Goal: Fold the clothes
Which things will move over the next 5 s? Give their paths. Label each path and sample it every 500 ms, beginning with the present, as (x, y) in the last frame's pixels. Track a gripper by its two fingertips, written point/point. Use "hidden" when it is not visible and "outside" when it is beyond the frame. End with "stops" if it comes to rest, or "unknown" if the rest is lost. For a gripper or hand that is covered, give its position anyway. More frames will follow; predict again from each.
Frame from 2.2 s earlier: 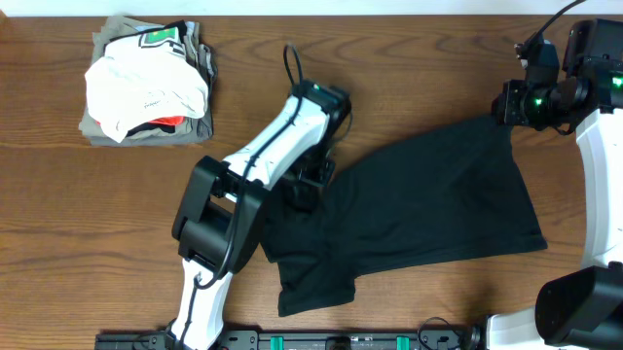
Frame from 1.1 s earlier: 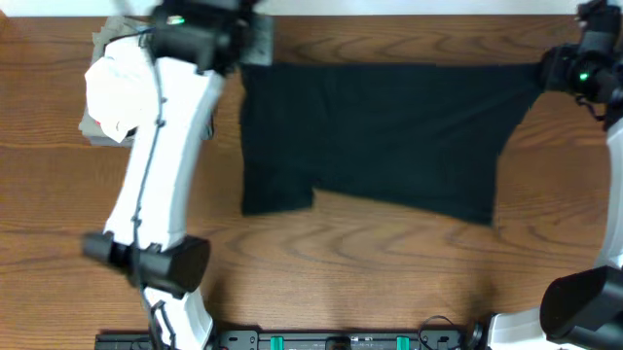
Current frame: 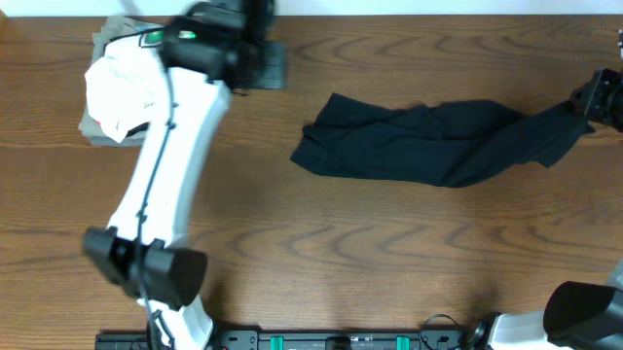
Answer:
black t-shirt: (438, 142) (438, 142) (438, 142) (438, 142) (438, 142) (438, 142) (423, 112) (390, 94) (364, 118) (384, 156) (405, 158)
robot's left gripper: (270, 70)/(271, 70) (369, 84)/(394, 101) (410, 100)/(435, 127) (420, 97)/(448, 125) (425, 109)/(443, 124) (413, 106)/(414, 107) (359, 27)/(360, 27) (256, 1)/(257, 2) (187, 26)/(189, 27) (188, 48)/(190, 48) (288, 43)/(289, 43)
robot's right gripper: (574, 94)/(574, 94) (571, 96)/(571, 96) (571, 98)/(571, 98) (570, 99)/(570, 99) (570, 100)/(570, 100) (570, 100)/(570, 100) (570, 100)/(570, 100) (576, 75)/(576, 75) outside outside outside

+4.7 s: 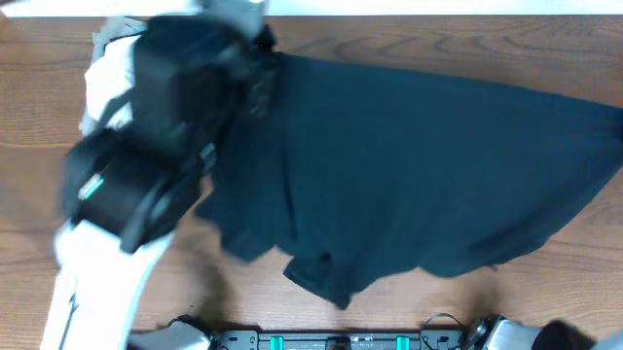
black t-shirt: (399, 165) (408, 153) (410, 139) (406, 124) (403, 121) (402, 135) (400, 150) (399, 156) stops
robot's left gripper: (244, 36)/(245, 36) (306, 44)/(307, 45) (318, 28)/(319, 28) outside outside (300, 36)/(301, 37) (301, 76)/(302, 77) (280, 101)/(313, 117) (276, 92)/(316, 110) (267, 100)/(307, 118) (246, 103)/(298, 113)
robot's right gripper: outside (609, 82)/(609, 82) (559, 61)/(559, 61) (555, 41)/(555, 41) (555, 41)/(555, 41) (537, 85)/(537, 85) (543, 100)/(543, 100) (550, 102)/(550, 102) (550, 103)/(557, 106) (545, 115)/(547, 116) (542, 104)/(551, 107)

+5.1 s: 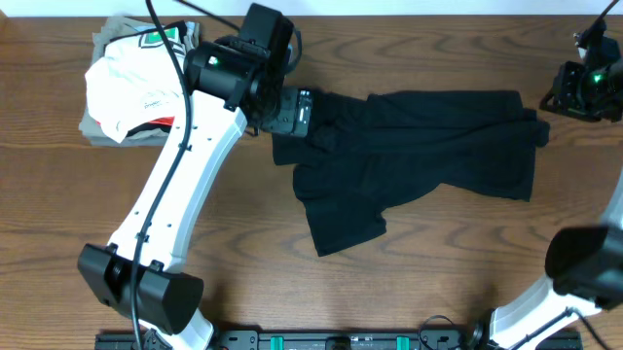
robot's left gripper: (244, 116)/(297, 123) (281, 192)/(328, 206) (299, 232)/(338, 253) (304, 241)/(325, 251) (309, 247)/(310, 247) (283, 201)/(284, 202) (284, 194)/(285, 194) (283, 194)/(285, 194) (283, 194)/(284, 194) (269, 189)/(270, 189) (260, 172)/(262, 172)
robot's right gripper: (542, 105)/(554, 108) (514, 141)/(531, 146) (499, 158)/(517, 163) (499, 155)/(518, 160) (499, 156)/(517, 161) (493, 174)/(513, 181) (508, 196)/(528, 207) (505, 187)/(527, 201) (506, 188)/(520, 201) (517, 215)/(517, 215) (534, 223)/(534, 223)

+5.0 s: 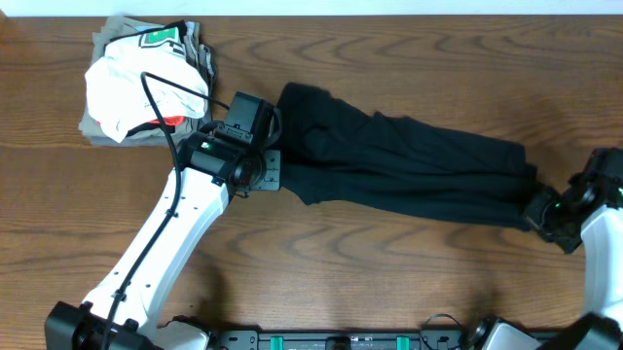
black t-shirt: (399, 165) (399, 146) (399, 149) (399, 149) (399, 149) (401, 149) (404, 149) (435, 150) (415, 151) (406, 153) (396, 153)
robot's left gripper: (260, 172)/(262, 172) (279, 111)/(280, 111) (290, 113)/(291, 113) (279, 118)/(308, 121) (240, 126)/(285, 126) (230, 122)/(277, 121) (230, 126)/(276, 125) stops
robot's right gripper: (534, 223)/(534, 223) (551, 187)/(551, 187) (542, 175)/(542, 175) (524, 150)/(546, 165) (525, 158)/(562, 181) (512, 169)/(548, 186) (526, 181)/(527, 181) (584, 153)/(585, 153) (474, 127)/(474, 127) (420, 139)/(420, 139) (400, 138)/(415, 138)

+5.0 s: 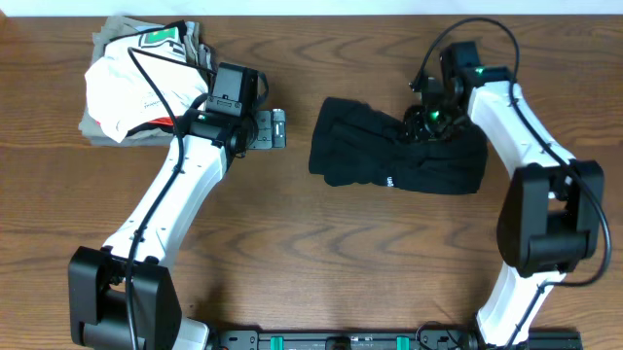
black t-shirt: (396, 153) (396, 153) (396, 153) (396, 153) (396, 153) (396, 153) (400, 154) (386, 150) (372, 146) (357, 142) (386, 152)
robot's left gripper: (229, 129)/(276, 128) (230, 128)/(276, 127) (230, 127)/(276, 126) (273, 127)/(313, 132) (308, 144)/(337, 153) (317, 127)/(344, 138) (331, 135)/(331, 135) (298, 123)/(299, 123) (294, 131)/(295, 131) (317, 125)/(317, 125) (413, 135)/(414, 136)
robot's right gripper: (400, 138)/(415, 138) (419, 143)/(424, 143) (396, 153)/(399, 153) (410, 104)/(445, 101) (434, 106)/(472, 104) (434, 108)/(472, 107) (436, 109)/(471, 108) (423, 114)/(423, 114) (414, 146)/(414, 146) (412, 147)/(412, 147) (408, 147)/(408, 147)

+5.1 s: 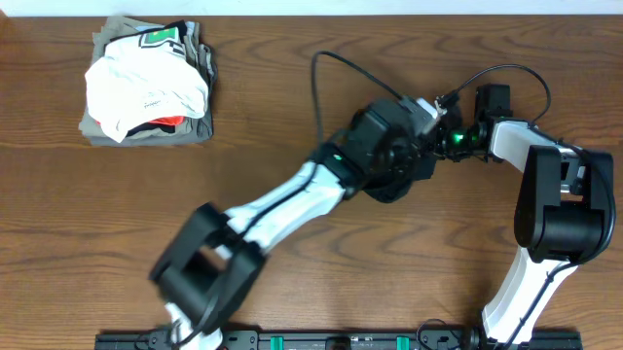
black t-shirt: (391, 154) (391, 153) (392, 152) (393, 152) (393, 152) (401, 149) (420, 144) (429, 146) stops
robot's left gripper: (423, 138)/(423, 139) (392, 114)/(428, 139) (293, 52)/(348, 73) (228, 70)/(283, 79) (235, 75)/(288, 84) (235, 75)/(288, 84) (238, 79)/(290, 87) (240, 81)/(291, 89) (239, 81)/(290, 89) (219, 85)/(271, 90) (217, 86)/(269, 91)
robot's right gripper: (407, 147)/(407, 147) (407, 147)/(407, 147) (411, 147)/(411, 147) (432, 105)/(454, 103) (409, 123)/(426, 115) (426, 100)/(426, 100) (467, 147)/(467, 147) (466, 161)/(477, 165) (445, 114)/(464, 114) (408, 155)/(430, 155) (409, 163)/(411, 163)

